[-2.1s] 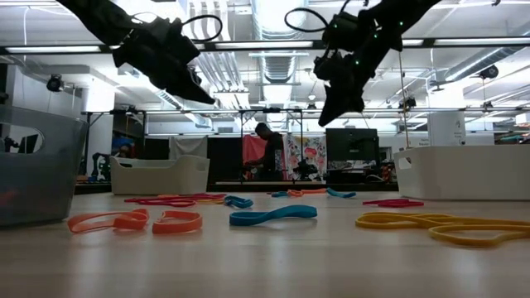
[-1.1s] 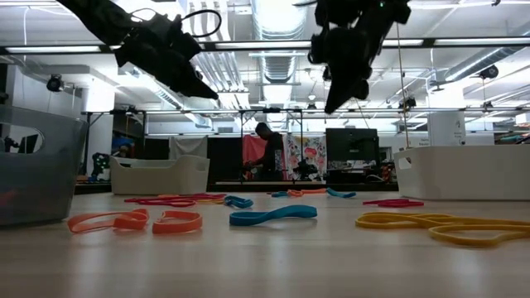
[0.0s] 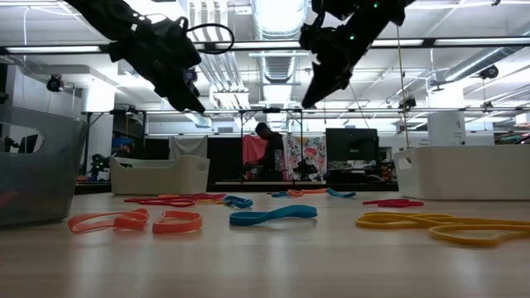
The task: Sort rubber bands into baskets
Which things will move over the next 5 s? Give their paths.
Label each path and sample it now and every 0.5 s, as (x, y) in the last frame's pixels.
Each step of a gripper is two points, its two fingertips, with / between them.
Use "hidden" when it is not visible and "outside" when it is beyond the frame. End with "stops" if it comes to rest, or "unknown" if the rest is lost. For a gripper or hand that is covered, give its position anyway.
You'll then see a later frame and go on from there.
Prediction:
blue rubber band: (340, 194) (340, 194) (340, 194) (340, 194) (340, 194) (337, 175) (341, 101) hidden hidden hidden hidden
robot's left gripper: (202, 110)/(201, 109) (217, 112)/(216, 110) (209, 100)/(208, 99) (204, 89)/(203, 89) (207, 94)/(205, 93) (209, 93)/(208, 93) (218, 80)/(217, 79) (225, 67)/(224, 66) (228, 52)/(226, 50) (241, 29)/(238, 27) (303, 60)/(301, 57)
robot's right gripper: (304, 105)/(304, 105) (325, 132)/(325, 132) (336, 161)/(336, 161) (330, 173)/(338, 173) (335, 196)/(344, 194) (333, 179)/(333, 179) (364, 69)/(364, 69) outside outside (463, 62)/(459, 71) (431, 7)/(423, 21)

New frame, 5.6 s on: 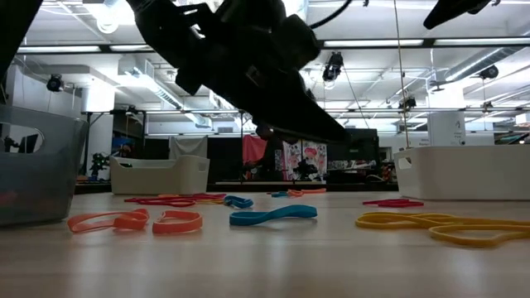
yellow rubber band: (407, 217) (407, 217) (407, 217) (407, 217) (407, 217) (407, 217) (404, 212) (399, 206) (393, 195) (388, 200) (383, 206)
yellow rubber band: (454, 229) (454, 229) (454, 229) (454, 229) (454, 229) (454, 229) (454, 229) (454, 229) (452, 229) (446, 228) (439, 228)
robot's left gripper: (349, 142)/(348, 140) (376, 186)/(377, 185) (370, 195)/(372, 193) (368, 197)/(372, 194) (368, 195)/(373, 193) (378, 207)/(383, 208) (397, 224)/(402, 225) (393, 213)/(393, 213) (382, 165)/(382, 165) (374, 84)/(374, 84) (354, 97)/(354, 97)
robot's right gripper: (443, 4)/(430, 21) outside/(435, 11) outside/(436, 14) (455, 17)/(440, 33) (455, 17)/(440, 33) (455, 15)/(440, 32) (454, 13)/(439, 30) (454, 14)/(439, 30) (446, 10)/(432, 26) (443, 9)/(430, 25) (441, 4)/(427, 22)

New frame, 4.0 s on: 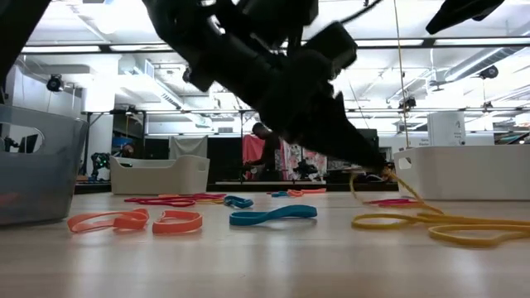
yellow rubber band: (393, 195) (388, 200) (383, 206) (378, 212) (378, 212) (377, 212) (373, 209) (336, 206) (289, 203) (259, 202) (256, 204)
yellow rubber band: (452, 229) (446, 228) (439, 228) (432, 227) (432, 227) (431, 227) (429, 225) (404, 223) (372, 220) (354, 219) (354, 219)
robot's left gripper: (382, 165)/(382, 165) (374, 84)/(374, 84) (354, 97)/(354, 97) (359, 164)/(364, 161) (356, 209)/(364, 215) (356, 231)/(360, 235) (367, 211)/(367, 211) (359, 143)/(359, 143) (289, 77)/(289, 77) (259, 32)/(259, 32) (257, 105)/(257, 105)
robot's right gripper: (446, 10)/(432, 26) (443, 9)/(430, 25) (441, 4)/(427, 22) (442, 6)/(428, 23) (443, 12)/(429, 28) (443, 13)/(429, 29) (442, 11)/(428, 27) (443, 11)/(428, 27) (439, 6)/(424, 22) (436, 3)/(421, 19) (436, 10)/(422, 27)

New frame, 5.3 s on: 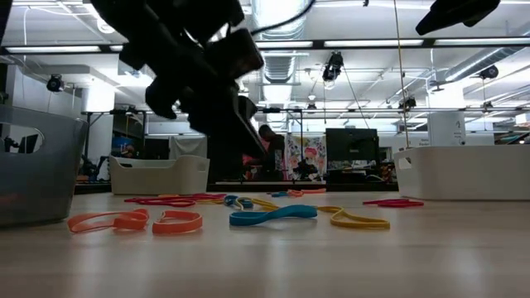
yellow rubber band: (256, 204) (257, 205) (260, 205) (259, 205) (258, 205) (258, 205) (258, 205) (259, 207) (265, 193) (278, 143) (258, 74)
robot's left gripper: (265, 159)/(262, 159) (262, 194)/(253, 198) (259, 208)/(253, 212) (262, 206)/(262, 206) (287, 151)/(287, 151) (285, 151)/(284, 151) (277, 189)/(269, 193) (271, 219)/(264, 225) (280, 200)/(280, 200) (298, 100)/(298, 100) (267, 47)/(267, 47)

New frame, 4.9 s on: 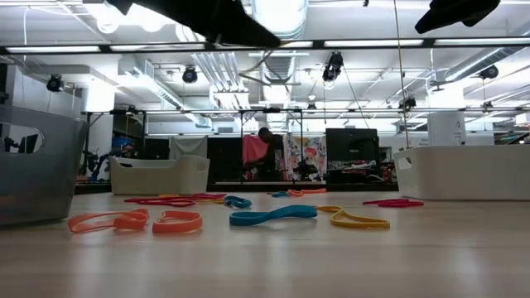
yellow rubber band: (267, 68) (224, 98) (198, 126) (184, 140) (169, 155) hidden hidden hidden hidden hidden hidden
robot's left gripper: (278, 44)/(278, 44) (227, 81)/(227, 81) (203, 113)/(203, 113) (179, 129)/(179, 129) (175, 141)/(175, 141) (171, 163)/(172, 163) (207, 117)/(206, 115) (213, 95)/(213, 93) (215, 90)/(215, 87) (218, 57)/(219, 51) (219, 54)/(219, 49)
robot's right gripper: (434, 8)/(421, 25) (390, 14)/(392, 24) (346, 75)/(353, 76) (327, 81)/(333, 84) (329, 85)/(335, 87) (329, 85)/(335, 88) (318, 84)/(325, 86) (309, 101)/(314, 101) (313, 95)/(316, 94) (320, 60)/(327, 64) (325, 54)/(331, 60)

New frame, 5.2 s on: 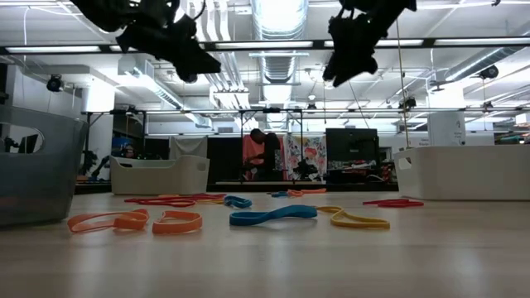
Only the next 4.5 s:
robot's left gripper: (220, 69)/(220, 66) (205, 53)/(202, 47) (203, 37)/(200, 30) (216, 39)/(214, 34) (235, 46)/(235, 43) (244, 64)/(243, 61) (229, 74)/(227, 69) (221, 79)/(219, 75) (221, 84)/(219, 81) (228, 70)/(227, 67)
robot's right gripper: (327, 77)/(333, 83) (324, 54)/(331, 63) (322, 48)/(325, 55) (328, 75)/(333, 76) (314, 86)/(323, 90) (317, 87)/(327, 89) (311, 83)/(316, 87) (304, 97)/(312, 101) (300, 136)/(308, 139) (295, 180)/(302, 180)

